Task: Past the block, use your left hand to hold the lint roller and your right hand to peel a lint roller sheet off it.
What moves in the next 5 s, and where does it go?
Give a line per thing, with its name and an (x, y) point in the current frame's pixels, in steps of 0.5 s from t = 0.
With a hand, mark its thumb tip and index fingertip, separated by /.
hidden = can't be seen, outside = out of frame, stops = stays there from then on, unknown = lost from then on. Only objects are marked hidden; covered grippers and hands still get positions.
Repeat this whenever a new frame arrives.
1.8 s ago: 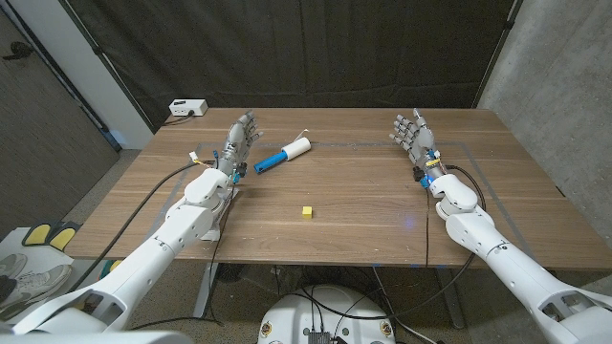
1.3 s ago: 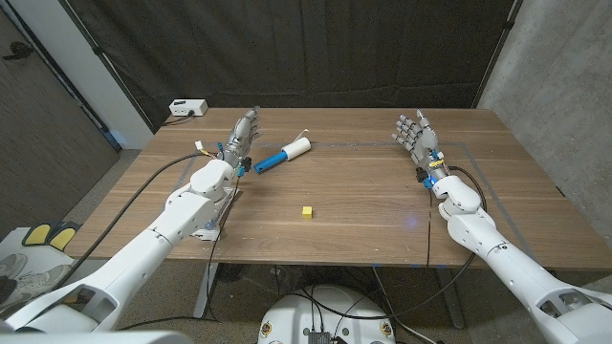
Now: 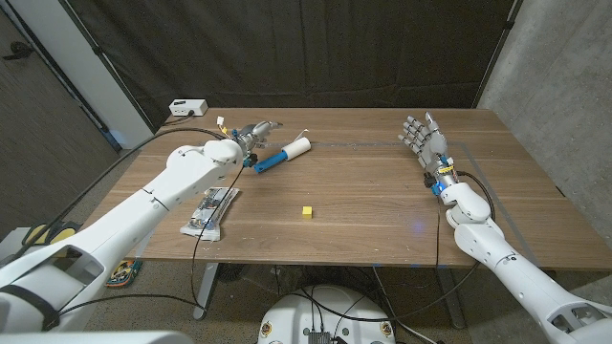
left robot hand: (281, 125)/(274, 123) (281, 132)/(276, 128) (280, 140)/(278, 133) (281, 146)/(279, 138) (281, 151)/(278, 141) (280, 156)/(277, 143) (280, 160)/(278, 145) (279, 162)/(278, 146) (276, 162)/(278, 148) (275, 157)/(276, 145) (279, 152)/(275, 140)

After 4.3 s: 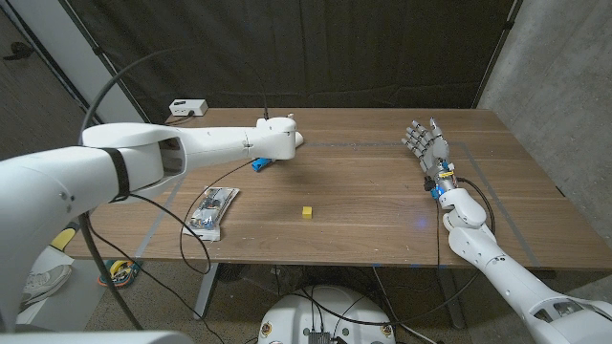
lint roller with blue handle: (278, 151) (280, 146) (282, 141) (284, 136) (290, 118) (304, 107) (305, 92) (305, 82) (311, 81) (316, 81) (321, 79)
left robot hand: (274, 160)/(276, 146) (278, 154)/(276, 142) (282, 149)/(275, 138) (286, 143)/(274, 134) (291, 131)/(282, 122) (302, 117)/(295, 110) (311, 104)/(308, 98) (316, 95)/(318, 91) (319, 92)/(321, 92) (321, 90)/(323, 92) (324, 87)/(327, 92)
right robot hand: (432, 119)/(414, 121) (432, 120)/(414, 122) (432, 121)/(414, 123) (432, 121)/(414, 123) (435, 122)/(416, 124) (437, 124)/(418, 125) (438, 125)/(418, 125) (434, 125)/(418, 125) (425, 126)/(414, 123) (417, 127)/(411, 122) (408, 127)/(406, 121)

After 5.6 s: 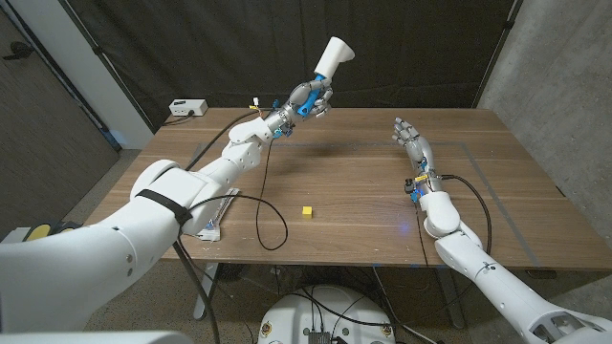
lint roller with blue handle: (324, 75) (332, 85) (342, 93) (352, 94) (363, 93) (367, 95) (370, 98) (363, 103) (357, 107) (354, 110) (358, 115)
left robot hand: (328, 83)/(331, 90) (336, 92)/(338, 97) (345, 98)/(345, 104) (357, 100)/(356, 107) (366, 99)/(366, 106) (371, 101)/(371, 108) (374, 105)/(374, 112) (368, 110)/(368, 117) (362, 113)/(363, 120) (359, 115)/(360, 122) (363, 119)/(364, 126)
right robot hand: (397, 128)/(397, 118) (382, 125)/(395, 113) (382, 116)/(409, 95) (375, 116)/(405, 93) (368, 121)/(398, 95) (372, 118)/(403, 92) (370, 125)/(401, 94) (375, 118)/(408, 91) (375, 113)/(410, 88) (373, 111)/(404, 87) (382, 108)/(394, 95)

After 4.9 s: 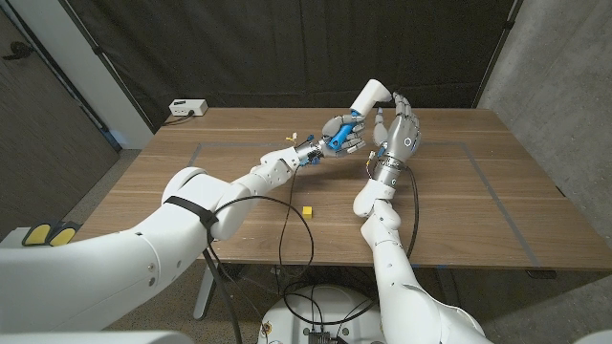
left robot hand: (362, 118)/(363, 125) (365, 123)/(367, 129) (365, 125)/(367, 131) (364, 124)/(365, 130) (364, 125)/(365, 132) (365, 125)/(364, 132) (366, 122)/(365, 130) (367, 118)/(365, 127) (366, 120)/(364, 128) (359, 128)/(356, 135) (357, 125)/(353, 132)
right robot hand: (380, 108)/(395, 93) (391, 107)/(391, 104) (401, 110)/(402, 106) (411, 112)/(417, 105) (421, 97)/(443, 82) (419, 76)/(445, 61) (393, 87)/(416, 67) (406, 109)/(416, 97) (413, 115)/(419, 102) (410, 101)/(426, 90) (411, 92)/(434, 67)

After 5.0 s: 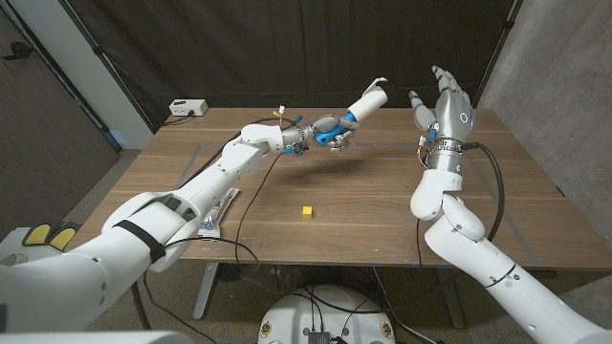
lint roller with blue handle: (353, 118) (361, 117) stops
right robot hand: (411, 92)/(434, 67) (401, 92)/(422, 61) (391, 94)/(401, 63) (392, 96)/(394, 72) (400, 96)/(401, 73) (409, 92)/(414, 66) (411, 97)/(417, 67) (412, 101)/(417, 70) (409, 103)/(412, 73) (401, 103)/(402, 76) (394, 102)/(391, 80)

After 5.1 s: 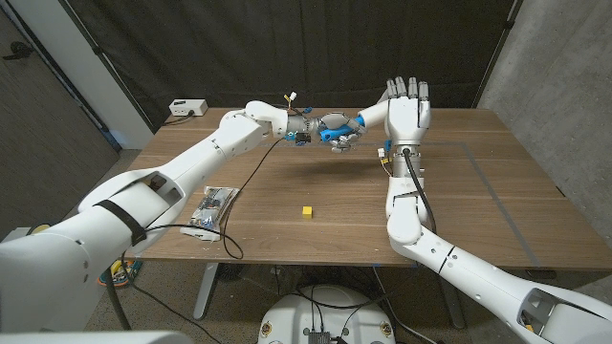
right robot hand: (392, 102)/(389, 80) (398, 103)/(398, 77) (405, 104)/(406, 74) (405, 106)/(407, 78) (402, 107)/(403, 84) (394, 109)/(394, 95) (391, 110)/(390, 103) (391, 109)/(390, 103) (395, 106)/(394, 100) (402, 104)/(400, 98) (409, 101)/(407, 96)

